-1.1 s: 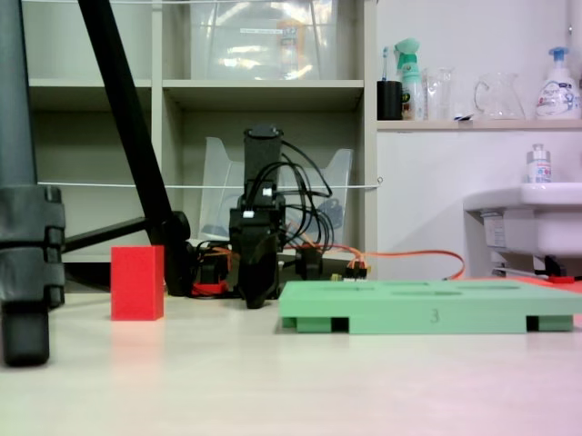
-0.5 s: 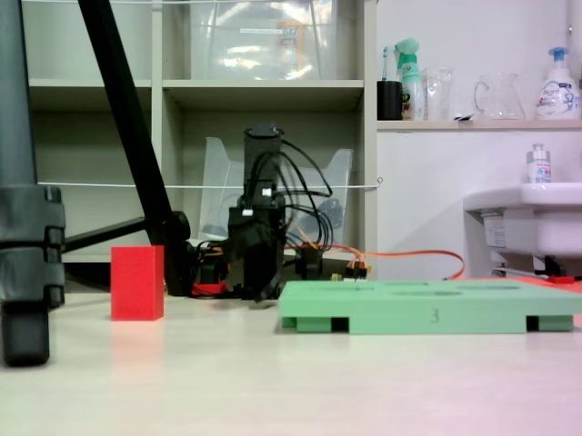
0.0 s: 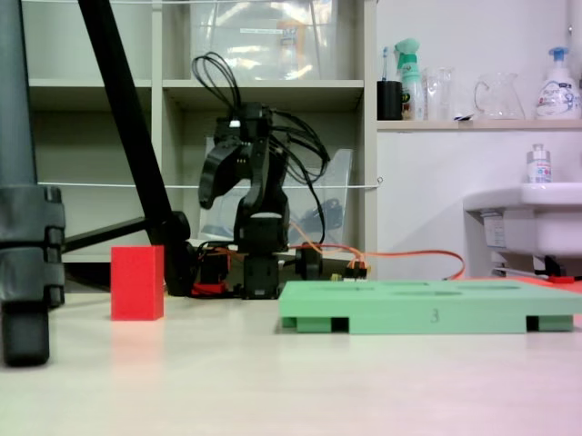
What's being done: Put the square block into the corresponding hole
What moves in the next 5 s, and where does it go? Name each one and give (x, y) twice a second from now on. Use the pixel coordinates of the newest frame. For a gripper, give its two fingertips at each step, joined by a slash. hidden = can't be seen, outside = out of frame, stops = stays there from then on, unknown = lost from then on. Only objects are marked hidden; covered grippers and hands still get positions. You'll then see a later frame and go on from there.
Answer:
red square block: (137, 282) (137, 282) (137, 282) (137, 282) (141, 281) (177, 239) (299, 221) (385, 238) (407, 262) (408, 279) (408, 279)
black robot gripper: (206, 207)/(249, 215) (122, 205)/(188, 233) (108, 230)/(180, 255) (98, 253)/(172, 279) (111, 270)/(171, 280) (154, 227)/(207, 236) (274, 217)/(325, 216) (358, 238)/(408, 230) (377, 262)/(431, 255) (366, 283)/(423, 278) (326, 287)/(365, 285)

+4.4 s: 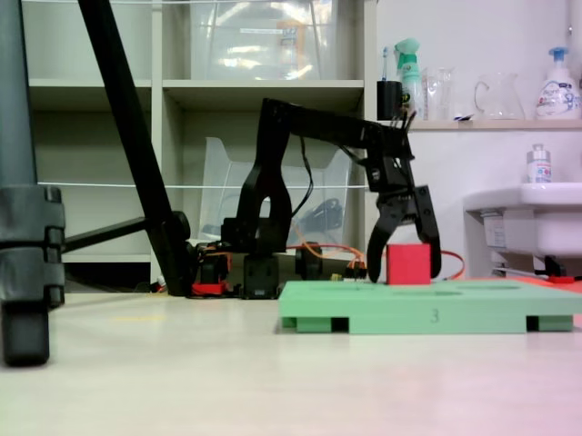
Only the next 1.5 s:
black robot gripper: (374, 282)/(435, 277) (334, 286)/(376, 283) (294, 291)/(318, 290) (255, 296)/(260, 296)

